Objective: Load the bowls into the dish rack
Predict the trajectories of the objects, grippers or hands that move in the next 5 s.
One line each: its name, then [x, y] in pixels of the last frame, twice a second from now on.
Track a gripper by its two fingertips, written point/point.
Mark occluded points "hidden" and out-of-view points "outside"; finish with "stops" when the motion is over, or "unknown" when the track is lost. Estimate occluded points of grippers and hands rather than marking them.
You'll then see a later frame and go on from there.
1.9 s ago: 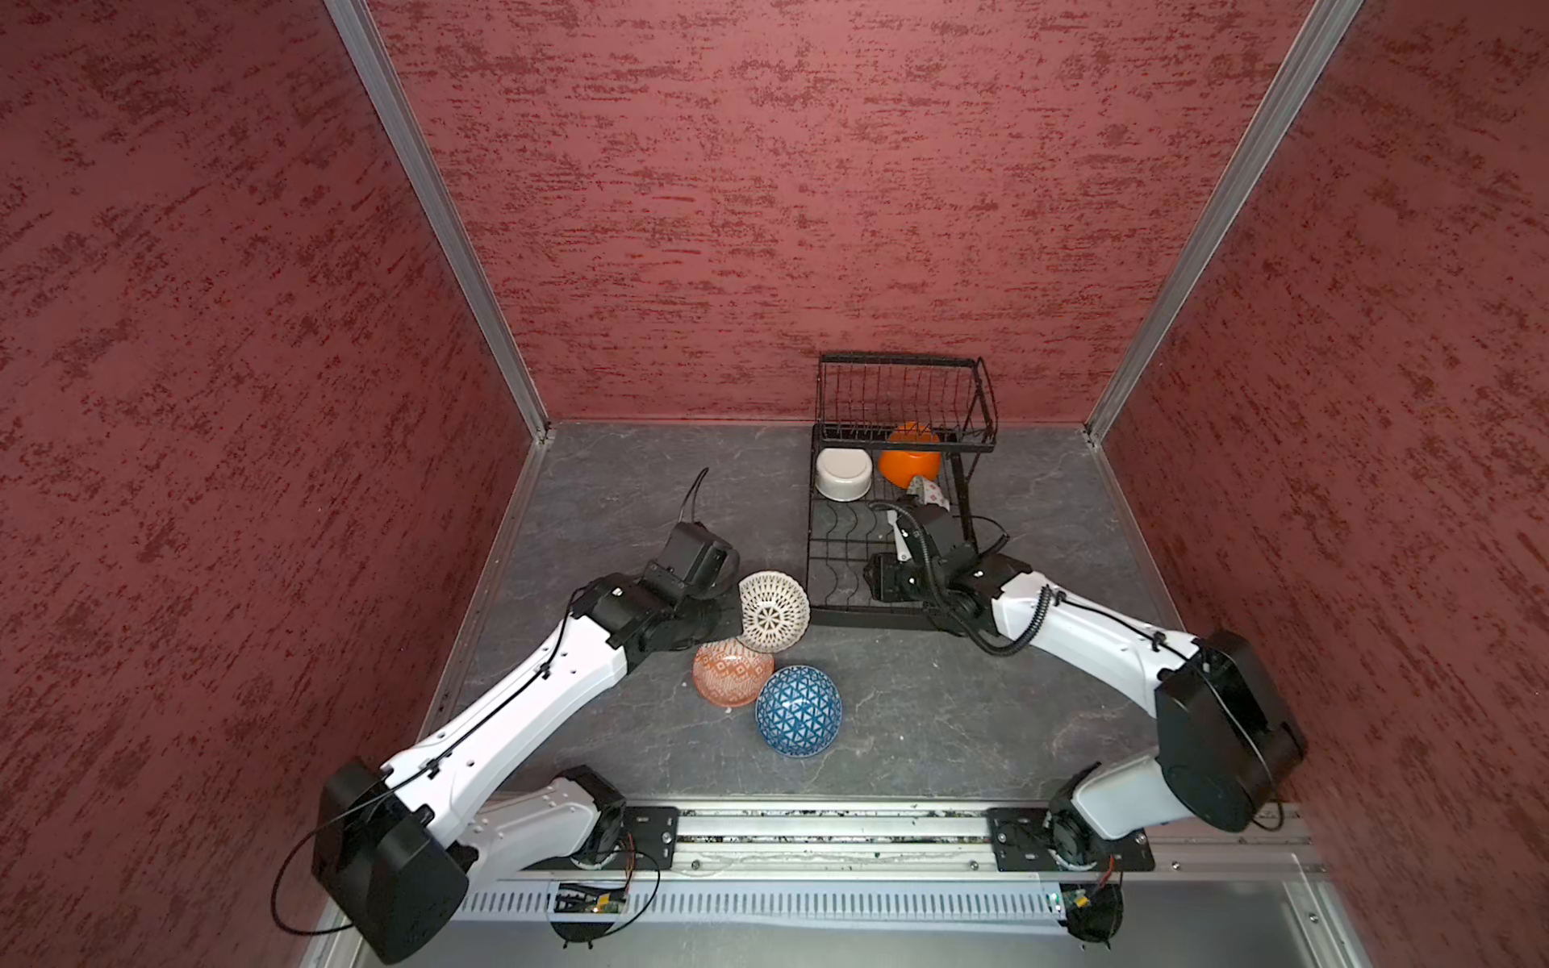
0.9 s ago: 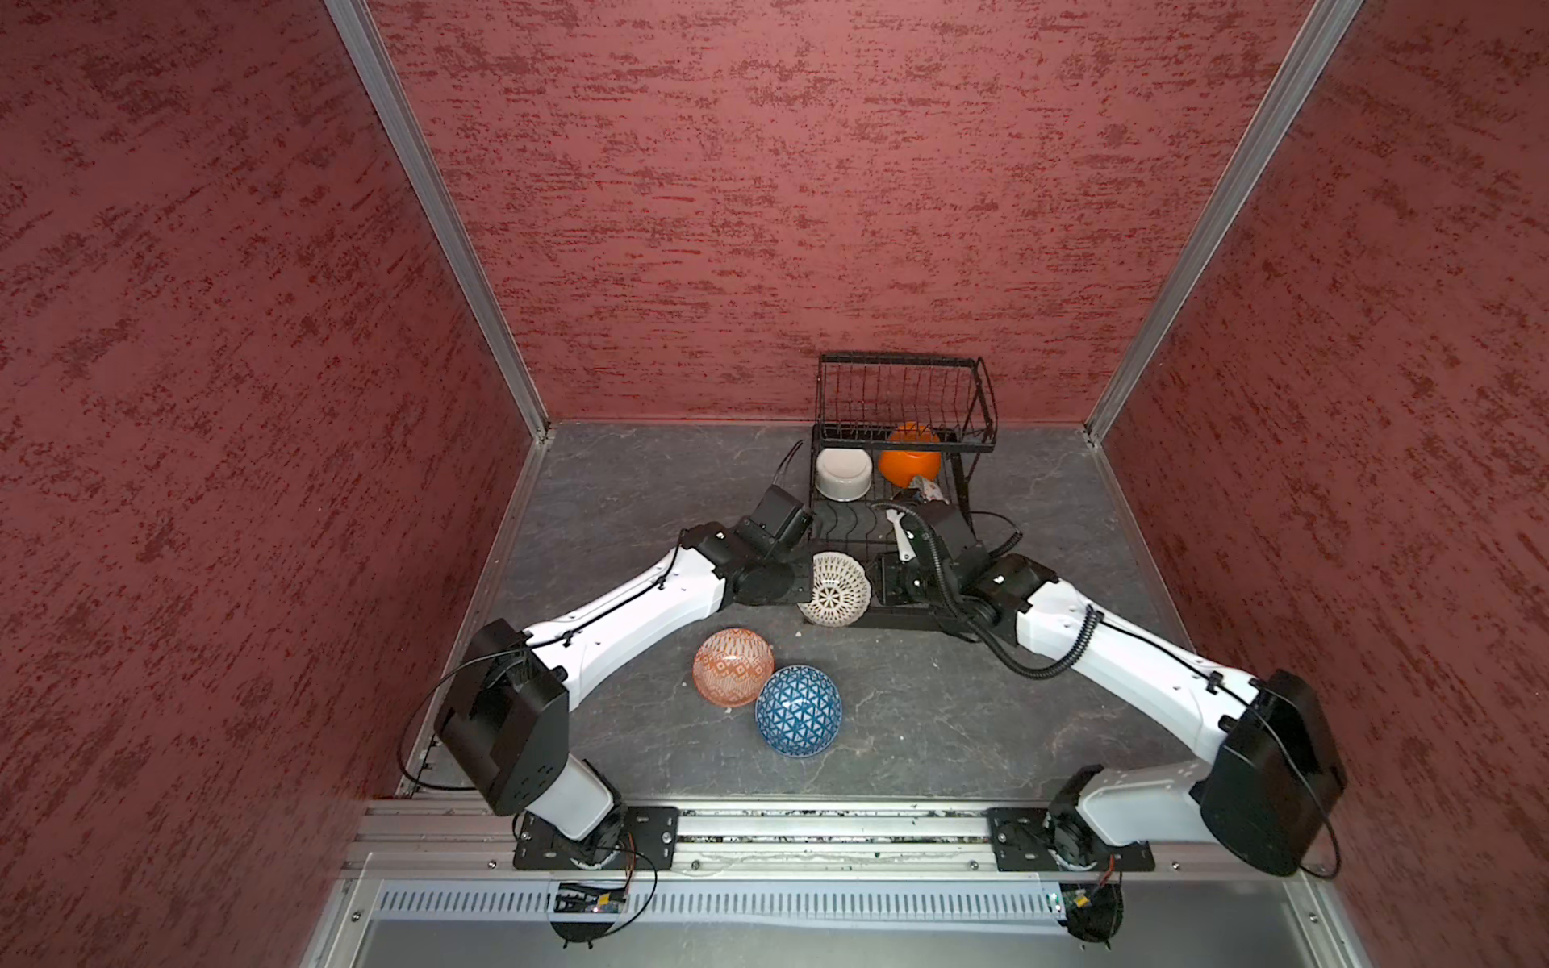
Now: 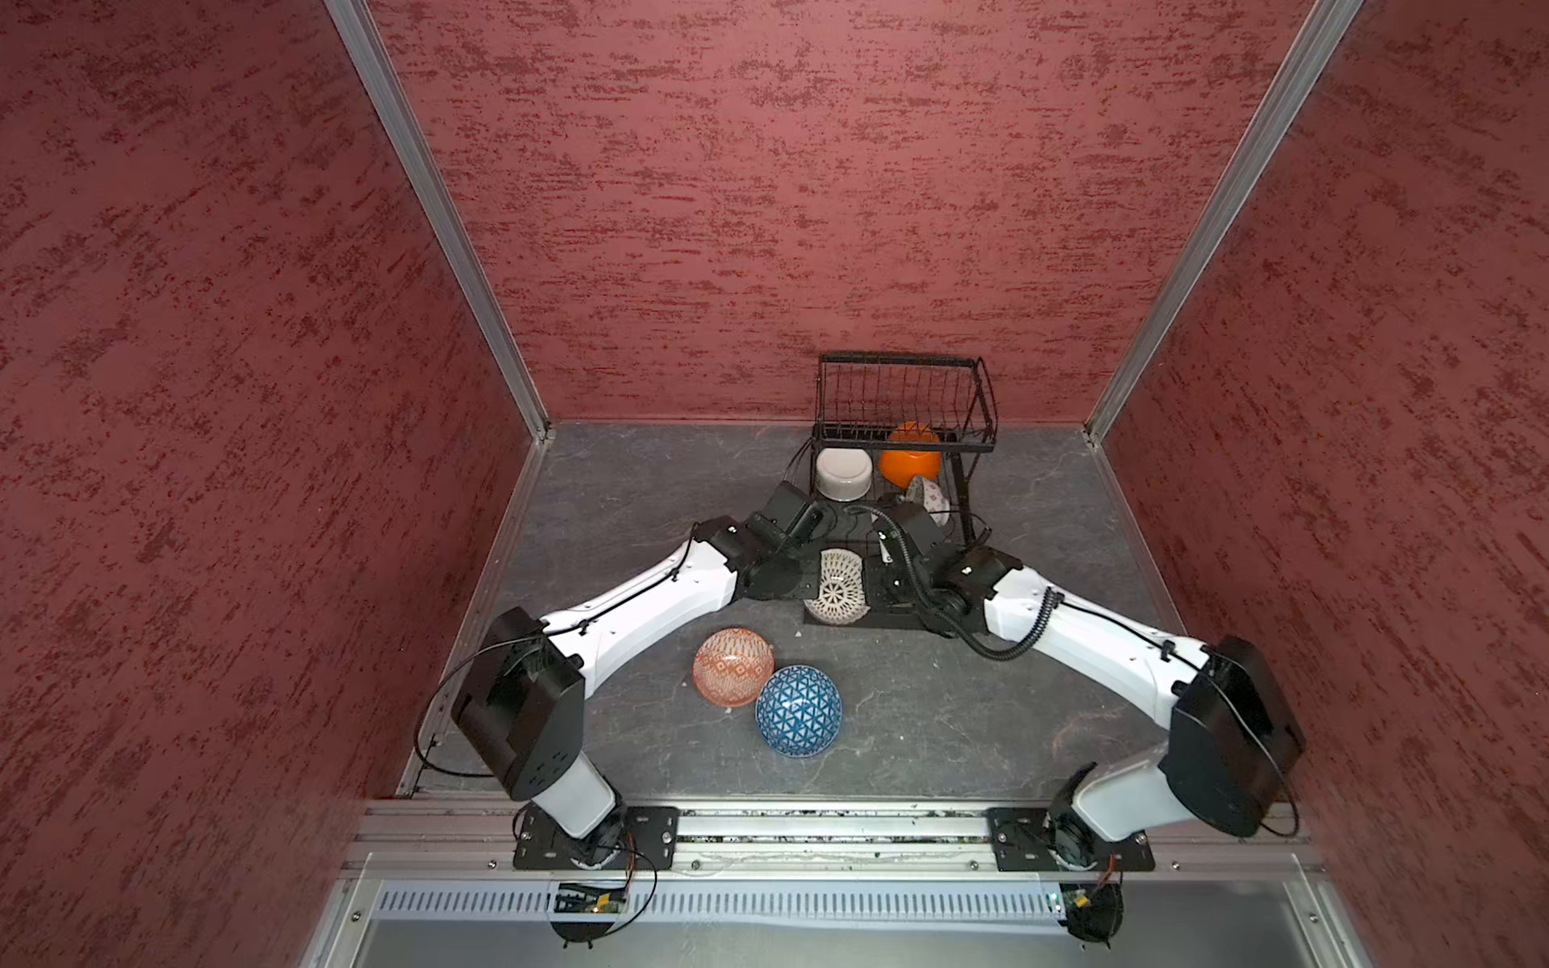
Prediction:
white lattice-patterned bowl: [837, 586] [837, 586] [841, 582] [854, 560] [868, 537] [884, 519] [896, 504] stops
robot's left gripper: [802, 581]/[803, 581] [802, 579]/[804, 579] [796, 576]/[806, 577] [767, 552]/[827, 551] [736, 566]/[794, 560] [714, 569]/[772, 559] [701, 567]/[758, 554] stops
robot's right gripper: [862, 576]/[877, 574] [864, 580]/[873, 579] [866, 575]/[870, 575] [894, 555]/[897, 555] [911, 529]/[914, 528] [902, 507]/[905, 506] [903, 489]/[905, 488] stops

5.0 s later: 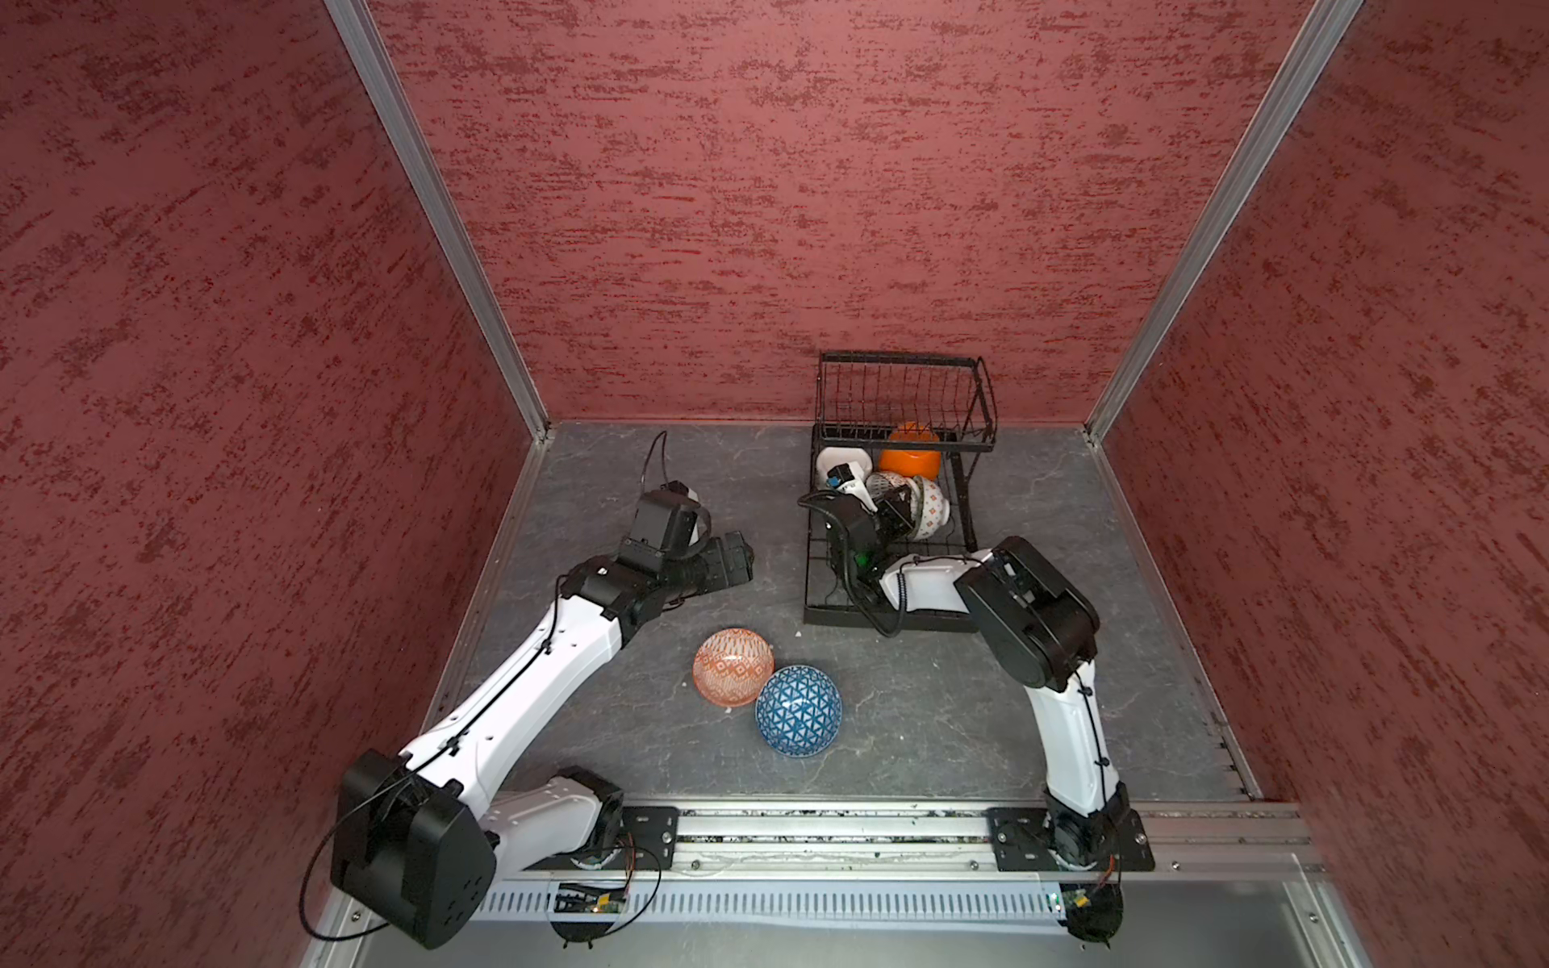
robot's left gripper: [695, 569]/[750, 554] [694, 571]/[750, 556] [694, 574]/[750, 559] [694, 574]/[750, 559] [695, 573]/[750, 558] [695, 575]/[750, 560] [696, 585]/[752, 571] [692, 598]/[748, 582] [683, 631]/[741, 615] [682, 668]/[726, 656] [692, 679]/[714, 672]
robot's right gripper: [908, 491]/[910, 490] [903, 491]/[905, 489] [905, 493]/[907, 492] [889, 494]/[896, 490] [875, 506]/[897, 496] [865, 507]/[900, 493] [860, 511]/[901, 498] [851, 531]/[895, 518] [839, 559]/[886, 548] [841, 577]/[889, 569] [837, 578]/[886, 569]

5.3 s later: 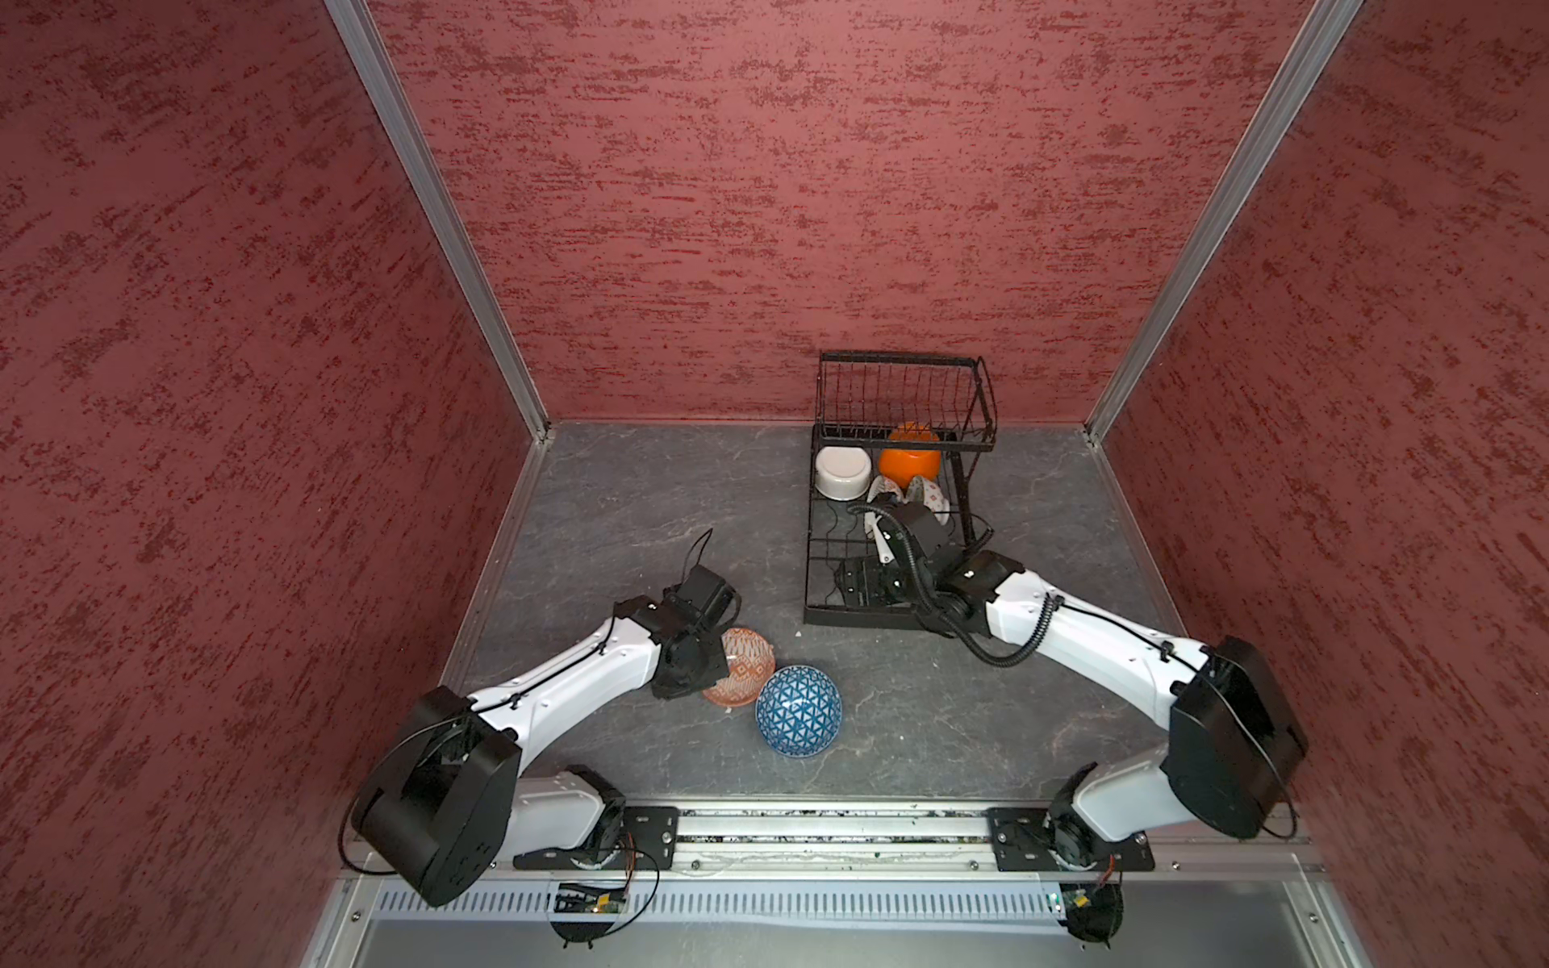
red-orange patterned bowl: [736, 668] [733, 658] [728, 622] [747, 608] [765, 594] [772, 587] [775, 584] [784, 577] [810, 558] [835, 532] hidden
robot's left gripper: [700, 680]/[706, 678] [696, 671]/[699, 670] [689, 632]/[691, 631] [723, 603]/[726, 602] [733, 592]/[735, 591] [734, 592]/[737, 591] [733, 586]/[741, 585] [699, 587]/[758, 572] [673, 591]/[731, 570] stops
robot's right gripper: [836, 578]/[886, 570] [832, 582]/[883, 573] [819, 576]/[866, 568] [792, 566]/[832, 557] [793, 581]/[817, 573] [796, 579]/[805, 576] [799, 570]/[801, 569] [824, 562]/[827, 562] [854, 541]/[857, 540] [886, 509]/[888, 508] [884, 494]/[886, 493]

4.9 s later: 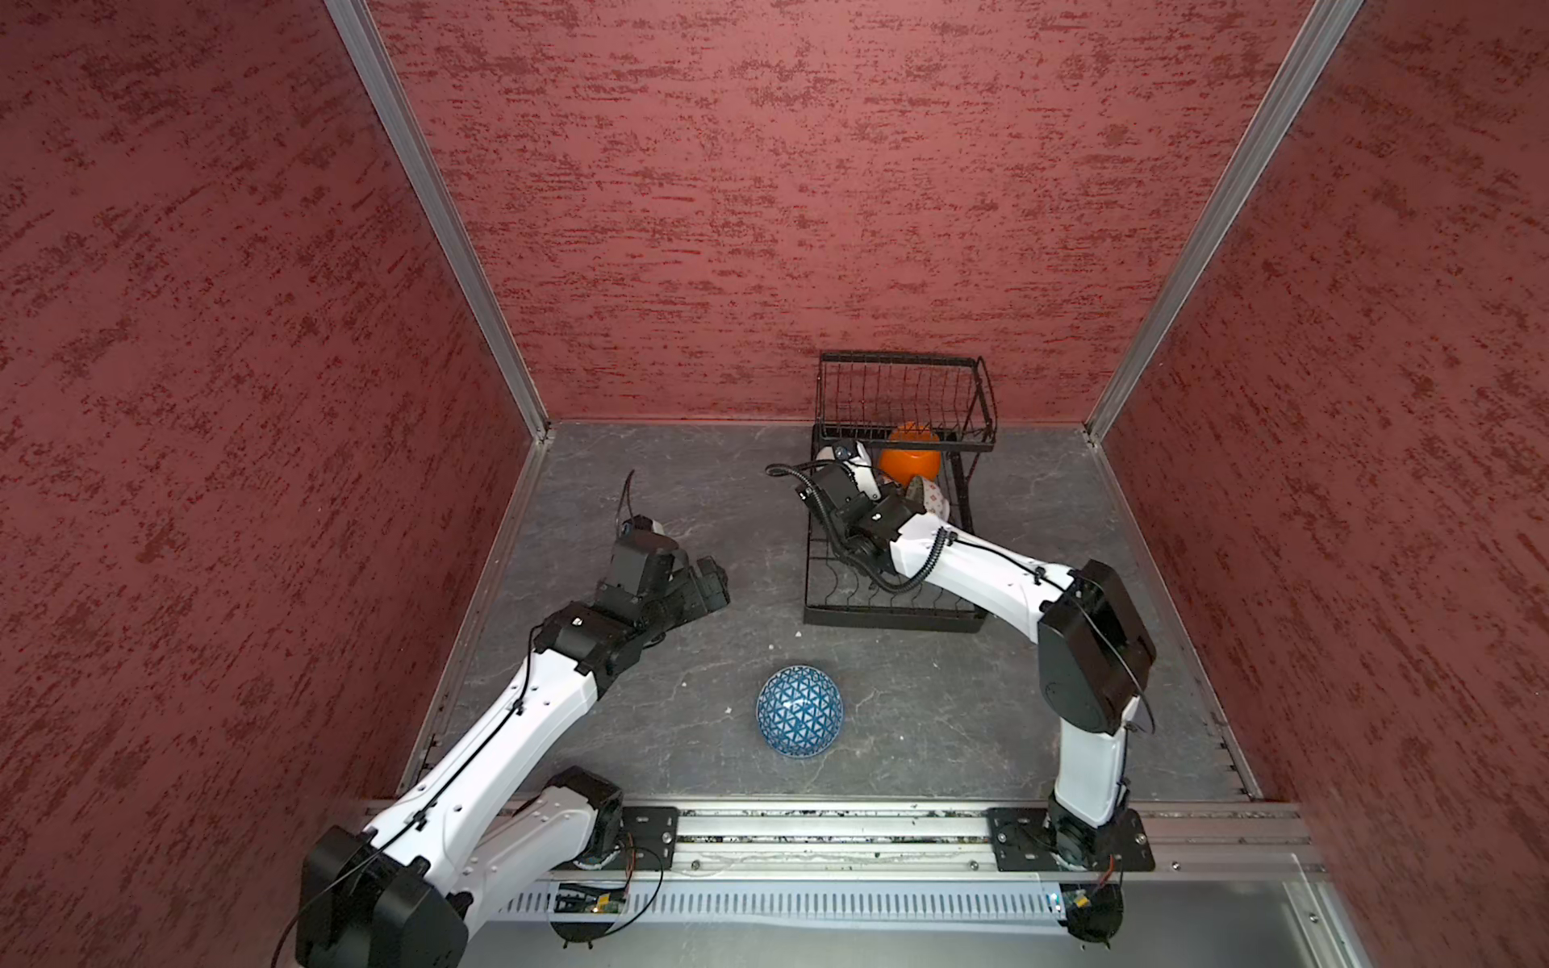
robot's left gripper: [669, 598]/[723, 575] [665, 598]/[718, 574] [659, 596]/[713, 572] [658, 598]/[710, 574] [661, 597]/[713, 574] [706, 591]/[758, 575] [748, 568]/[799, 557] [791, 579]/[838, 573] [813, 585]/[861, 583] [844, 592]/[892, 595] [834, 592]/[883, 596]

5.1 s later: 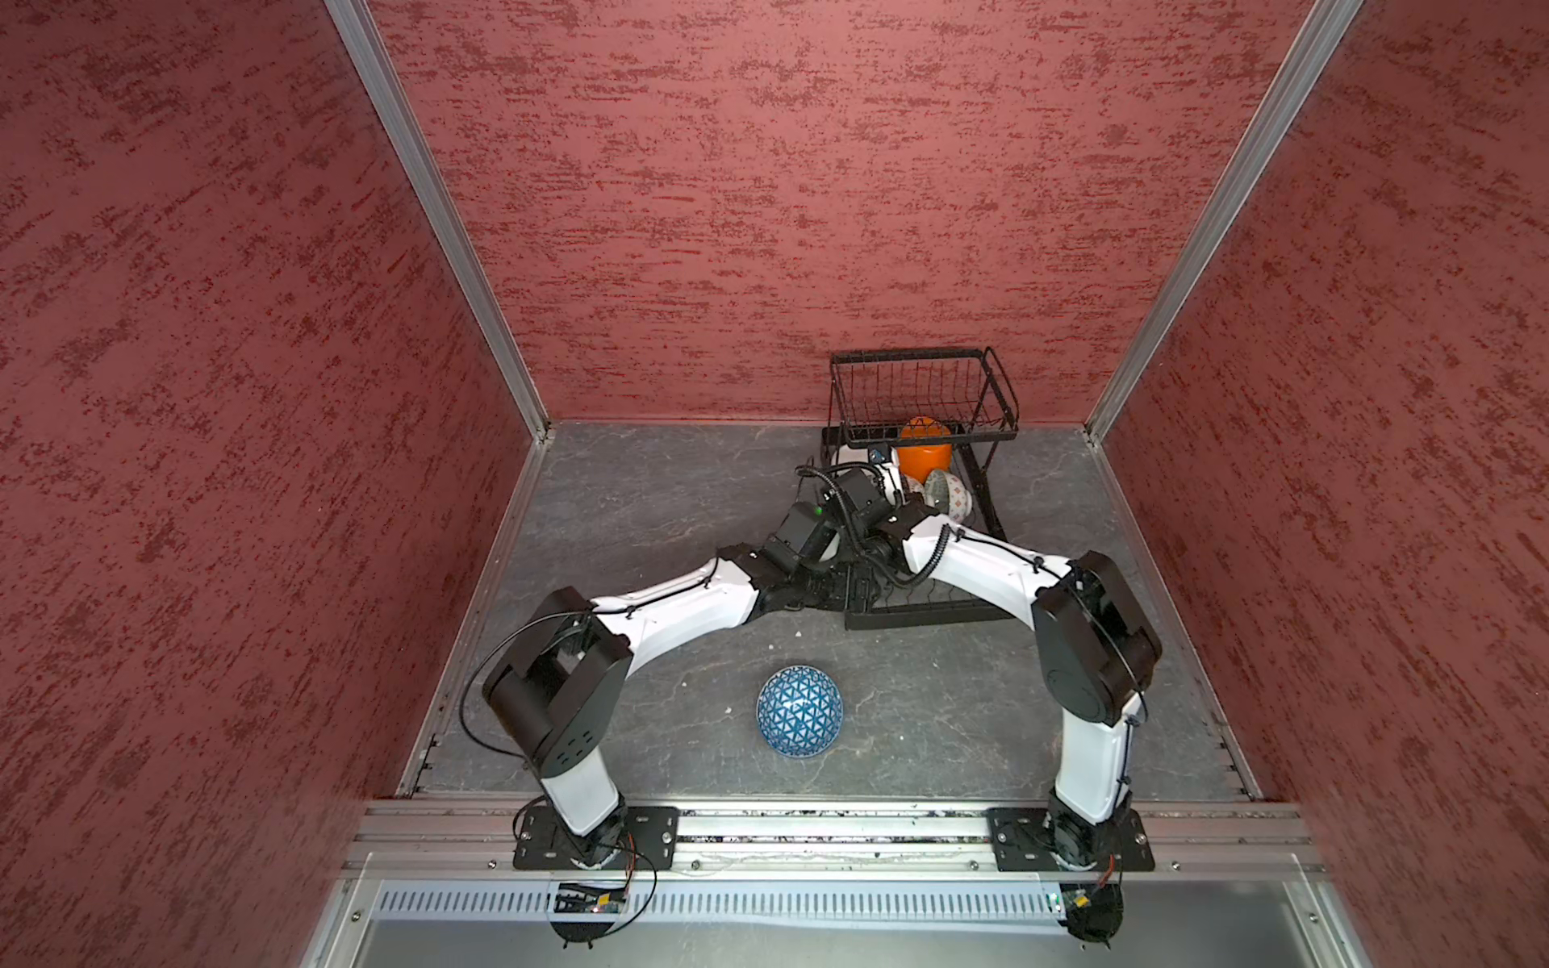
robot's left gripper: [829, 589]/[879, 593] [777, 571]/[827, 570] [722, 561]/[772, 552] [711, 568]/[760, 557] [707, 568]/[756, 556] [705, 572]/[754, 560] stops
robot's right gripper: [910, 502]/[912, 502] [912, 502]/[915, 501] [913, 502]/[915, 502] [911, 497]/[913, 496] [903, 491]/[905, 490] [900, 494]/[902, 493] [899, 497]/[901, 497] [892, 501]/[894, 501] [883, 505]/[892, 504] [879, 509]/[895, 507] [871, 511]/[895, 508]

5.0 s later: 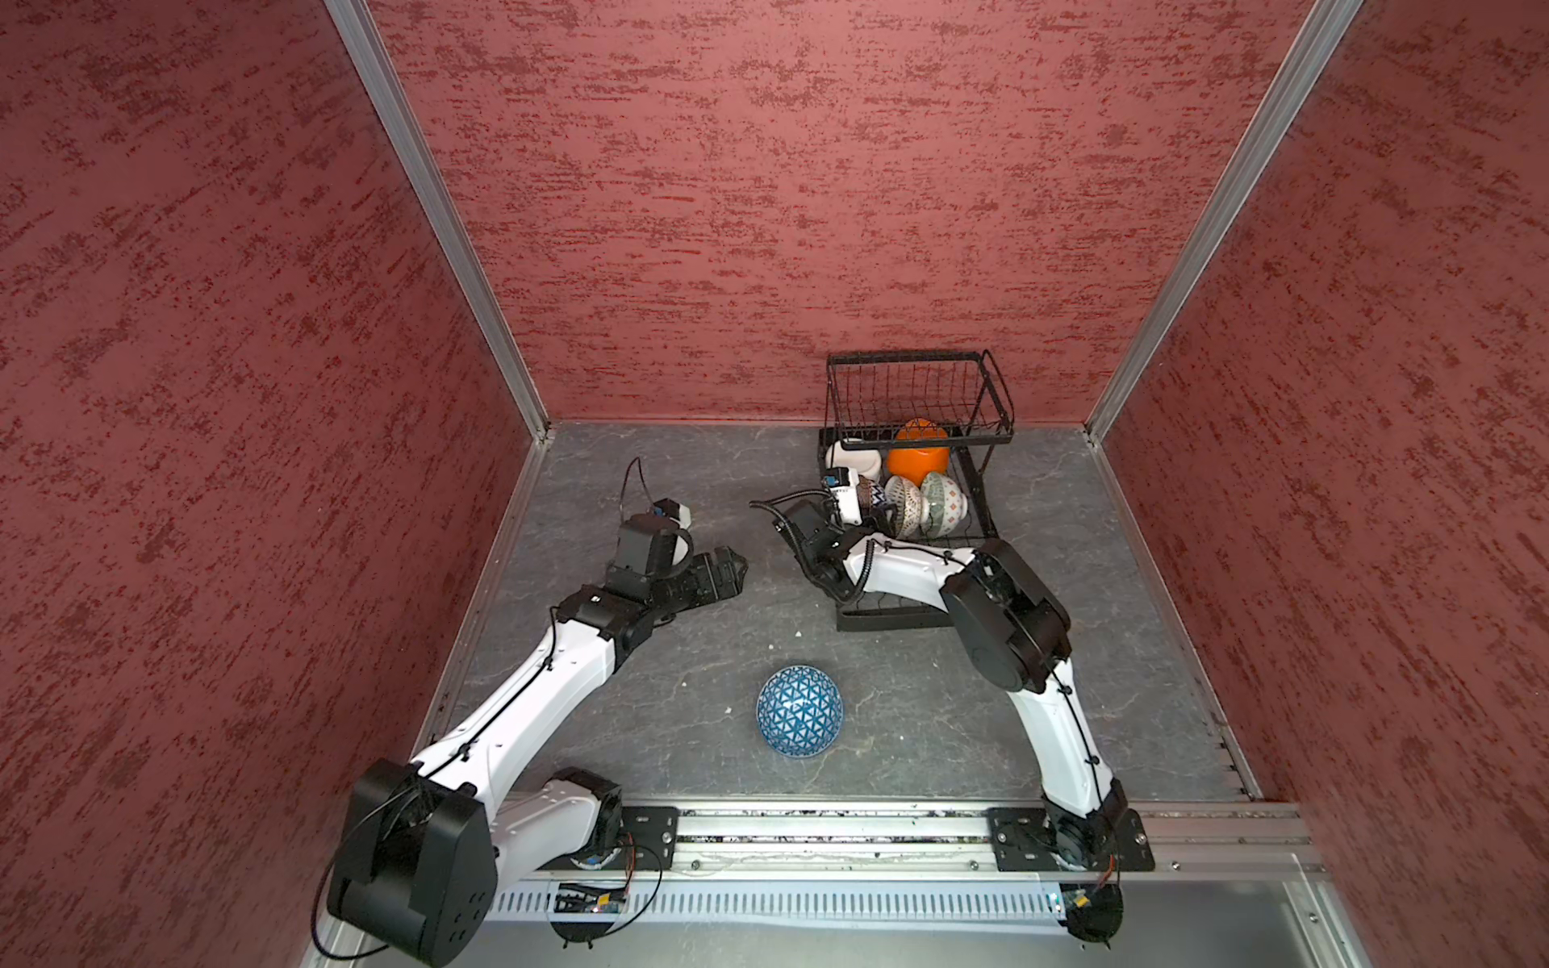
robot's left gripper: [696, 578]/[745, 564] [695, 577]/[744, 564] [694, 576]/[743, 563] [692, 578]/[741, 565] [692, 598]/[742, 583] [715, 621]/[769, 616] [730, 648]/[772, 657] [758, 662]/[796, 691] [770, 671]/[798, 697] [784, 678]/[794, 688] [796, 680]/[798, 682]
robot's right gripper: [871, 511]/[895, 508] [857, 511]/[891, 506] [848, 506]/[886, 501] [846, 514]/[887, 510] [854, 531]/[899, 526] [878, 552]/[923, 549] [872, 595]/[915, 588] [874, 605]/[917, 597] [878, 616]/[921, 608] stops

